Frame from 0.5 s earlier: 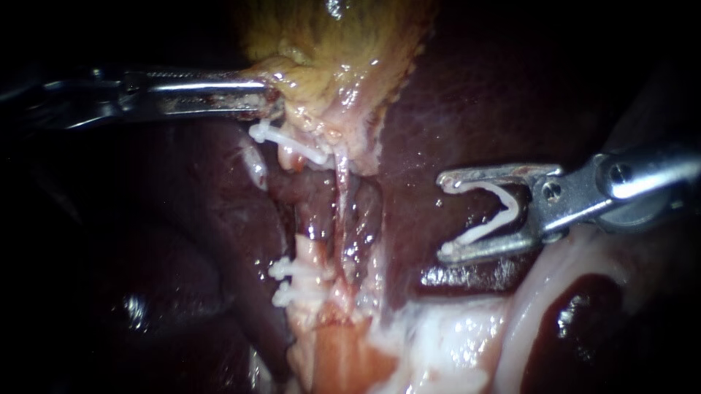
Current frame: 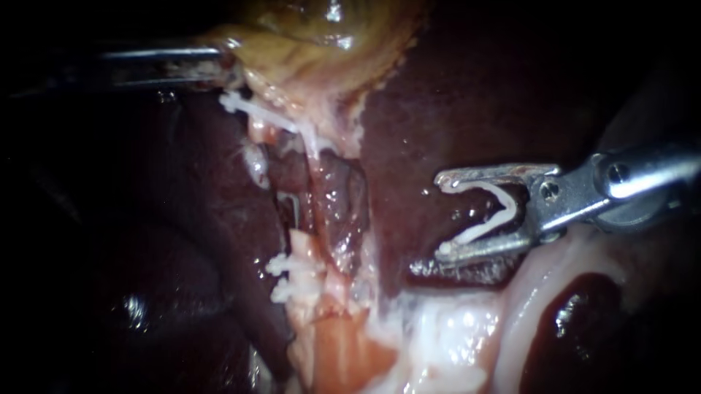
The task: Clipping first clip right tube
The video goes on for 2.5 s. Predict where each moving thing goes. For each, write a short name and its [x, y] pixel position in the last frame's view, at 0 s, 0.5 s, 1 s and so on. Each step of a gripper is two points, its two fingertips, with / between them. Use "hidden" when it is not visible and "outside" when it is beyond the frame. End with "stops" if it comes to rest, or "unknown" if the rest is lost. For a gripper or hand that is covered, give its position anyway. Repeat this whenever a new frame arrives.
white surgical clip: [483, 212] [404, 214] [333, 257] [319, 297] stops
yellow-green gallbladder: [322, 47] [305, 46] [306, 47] [308, 49] stops
left gripper: [243, 53]/[242, 79] [212, 48]/[212, 72] [215, 49]/[215, 73] stops
right gripper: [437, 180]/[438, 253] [363, 185]/[358, 257] [291, 229]/[293, 303] [269, 277]/[278, 345] [270, 301]/[278, 341] [271, 310]/[275, 327]

